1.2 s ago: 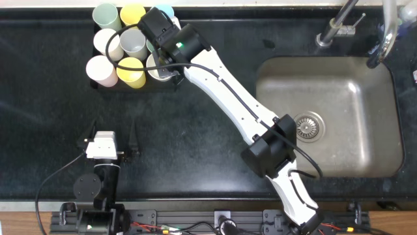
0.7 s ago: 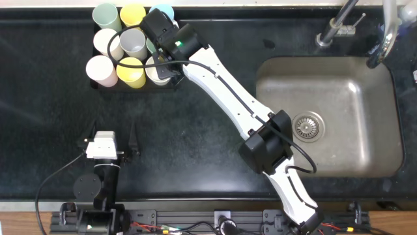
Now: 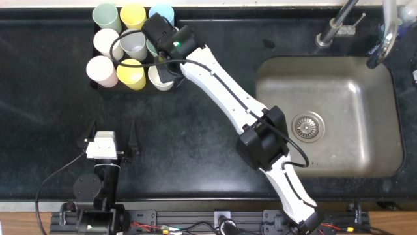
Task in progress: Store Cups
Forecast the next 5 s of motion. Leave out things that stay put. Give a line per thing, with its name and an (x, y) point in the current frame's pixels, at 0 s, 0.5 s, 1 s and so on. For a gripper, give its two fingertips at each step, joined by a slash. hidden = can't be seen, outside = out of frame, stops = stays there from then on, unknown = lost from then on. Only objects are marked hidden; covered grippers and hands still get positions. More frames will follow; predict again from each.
robot's right gripper: (179, 71)/(179, 71) (181, 68)/(181, 68) (181, 69)/(181, 69) (180, 71)/(180, 71) (169, 76)/(190, 69) (166, 78)/(195, 69) (176, 71)/(210, 60) (241, 55)/(285, 57) (315, 101)/(348, 121) (315, 130)/(348, 151) (330, 86)/(358, 105)

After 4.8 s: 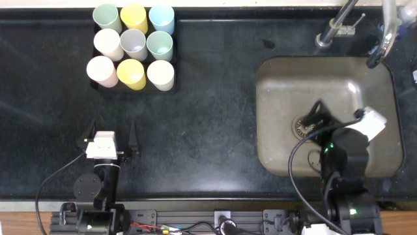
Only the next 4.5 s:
robot's right gripper: (322, 102)/(353, 123) (317, 104)/(344, 122) (329, 103)/(354, 117) (322, 111)/(346, 125) (320, 113)/(344, 128) (320, 113)/(345, 128) (308, 115)/(344, 124) (291, 119)/(329, 118) (288, 119)/(326, 118) (288, 119)/(325, 118)

